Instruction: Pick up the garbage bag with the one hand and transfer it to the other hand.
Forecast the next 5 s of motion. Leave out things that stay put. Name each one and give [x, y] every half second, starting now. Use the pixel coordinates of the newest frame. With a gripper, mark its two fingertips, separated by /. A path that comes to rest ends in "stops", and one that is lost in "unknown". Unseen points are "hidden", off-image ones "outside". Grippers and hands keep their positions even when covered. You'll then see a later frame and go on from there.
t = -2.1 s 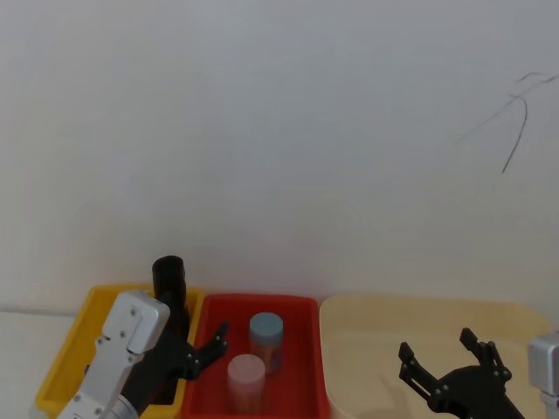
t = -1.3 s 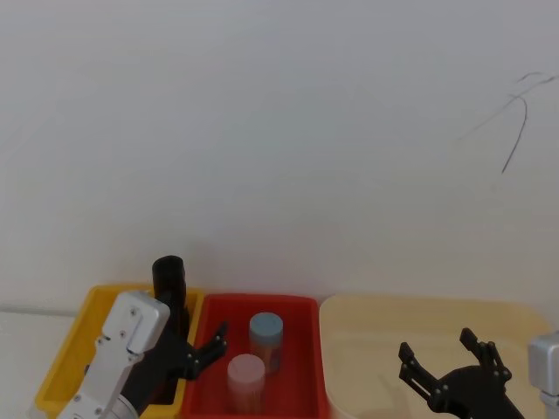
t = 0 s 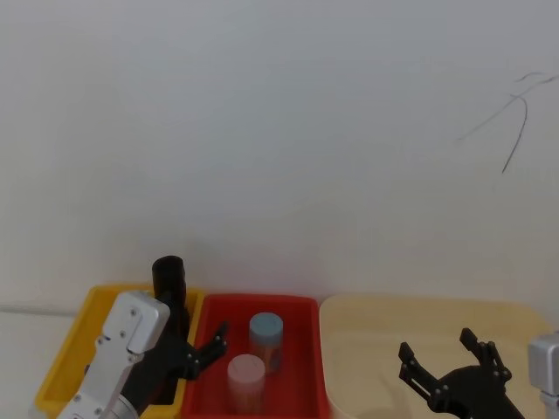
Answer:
black garbage bag roll: [161, 352] [161, 352] [161, 352] [161, 352] [161, 352] [161, 352] [161, 352] [161, 352] [161, 351] [163, 345] [165, 329]
robot's left gripper: [170, 295]/[224, 326] [170, 295]/[224, 326] [158, 301]/[212, 333] [117, 315]/[171, 346] [100, 317]/[153, 345] [107, 320]/[157, 345] [120, 317]/[169, 340] [143, 315]/[190, 338] [154, 316]/[195, 336] [165, 320]/[188, 331] [169, 315]/[188, 325]

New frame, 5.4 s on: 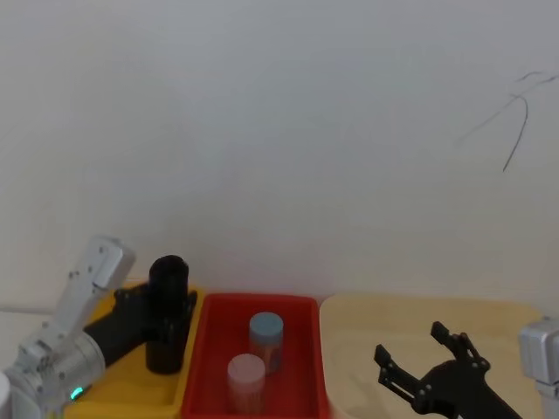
black garbage bag roll: [167, 317] [187, 306] [207, 294] [234, 300] [263, 315] [289, 330] [302, 340] [308, 350] [314, 355] [318, 357] [325, 351]
robot's left gripper: [176, 281]/[194, 292] [191, 240]/[208, 253] [221, 250]/[235, 264] [253, 265]/[266, 279] [286, 279]/[297, 295] [311, 289]/[322, 306] [326, 300]/[337, 316] [334, 312]/[344, 329] [341, 318]/[351, 335] [343, 320]/[353, 337] [342, 315]/[359, 345]
robot's right gripper: [375, 350]/[429, 325] [352, 361]/[399, 326] [328, 392]/[365, 342] [312, 408]/[344, 354] [309, 398]/[343, 349] [299, 400]/[332, 349] [282, 402]/[314, 348] [279, 397]/[311, 346] [275, 400]/[305, 352] [278, 391]/[297, 363] [287, 379]/[304, 356]

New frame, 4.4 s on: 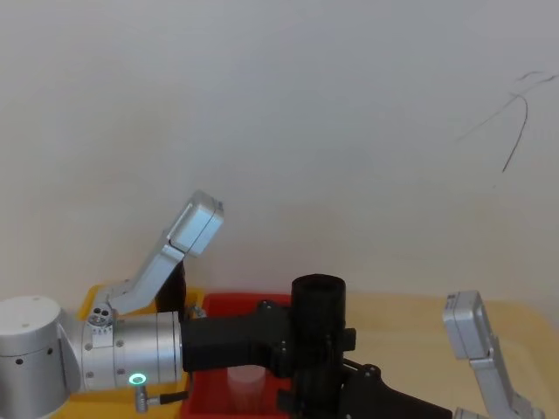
black garbage bag roll: [317, 357] [320, 354] [344, 336] [371, 315] [398, 294] [423, 278] [411, 346] [408, 376] stops
robot's left gripper: [343, 320]/[353, 337] [343, 317]/[358, 342] [328, 302]/[355, 344] [289, 271]/[319, 303] [237, 247]/[272, 269] [194, 259]/[235, 275] [164, 289]/[209, 301] [153, 300]/[199, 312] [149, 304]/[196, 315] stops
robot's right gripper: [277, 393]/[298, 360] [284, 384]/[300, 360] [306, 361]/[324, 340] [331, 341]/[350, 324] [366, 310]/[389, 298] [391, 293]/[415, 283] [394, 301]/[427, 289] [389, 308]/[437, 291] [385, 304]/[433, 286] [348, 291]/[395, 266] [292, 321]/[335, 287]

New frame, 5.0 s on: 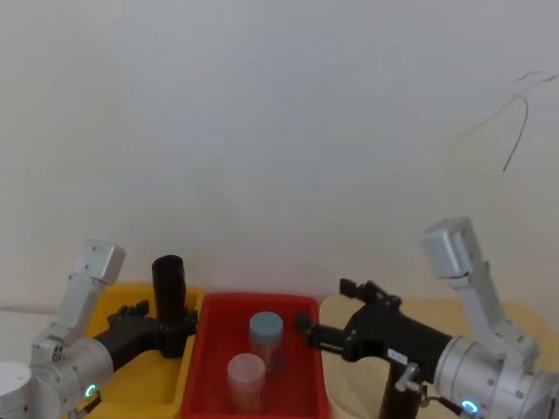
pink-lidded toothpick jar: [246, 384] [246, 384] [246, 384] [246, 384] [246, 384] [246, 384] [246, 384] [243, 384] [246, 364] [270, 299] [316, 259]
robot's right gripper: [292, 321]/[335, 287] [262, 367]/[301, 330] [248, 381]/[284, 338] [243, 379]/[277, 337] [237, 379]/[271, 339] [229, 385]/[262, 346] [220, 392]/[252, 352] [222, 387]/[244, 360] [224, 361]/[247, 336] [256, 272]/[281, 250] [303, 237]/[330, 219]

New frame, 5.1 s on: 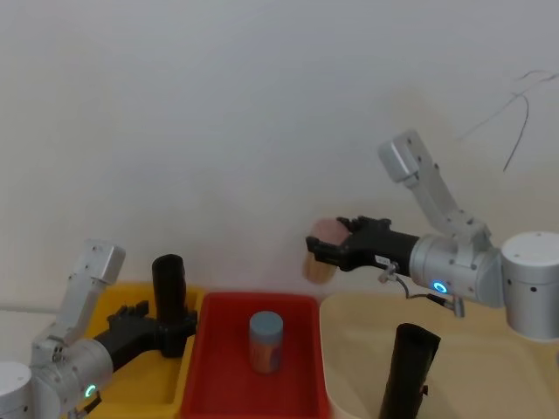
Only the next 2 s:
pink-lidded toothpick jar: [325, 251] [341, 279] [427, 355] [438, 364] [449, 373]
robot's right gripper: [310, 242]/[336, 224] [326, 270]/[351, 252] [327, 281]/[362, 256] [322, 270]/[361, 245] [310, 245]/[355, 223]

